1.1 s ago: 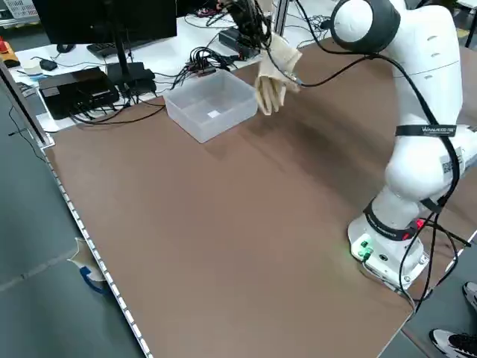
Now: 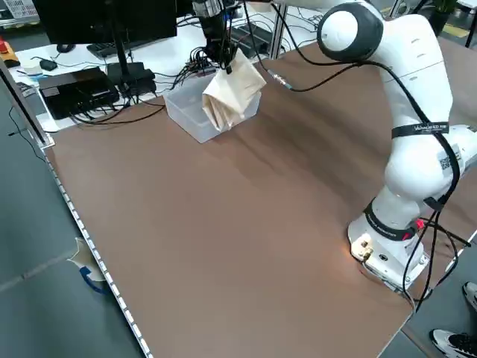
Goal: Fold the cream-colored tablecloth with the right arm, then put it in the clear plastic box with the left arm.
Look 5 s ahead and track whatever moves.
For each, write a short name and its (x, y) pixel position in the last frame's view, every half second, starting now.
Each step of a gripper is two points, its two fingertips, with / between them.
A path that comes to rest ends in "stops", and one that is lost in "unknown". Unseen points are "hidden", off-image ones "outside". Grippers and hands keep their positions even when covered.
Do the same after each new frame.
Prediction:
cream-colored tablecloth: (233, 91) (224, 91) (215, 92) (206, 92) (214, 94) (221, 95) (213, 99) (209, 99) stops
black robot gripper: (228, 74)/(231, 71) (221, 75)/(224, 72) (213, 75)/(216, 72) (206, 76)/(209, 73) (213, 79)/(216, 76) (220, 82)/(223, 79) (212, 85)/(215, 82) (208, 79)/(217, 75) (205, 72)/(222, 67) outside outside

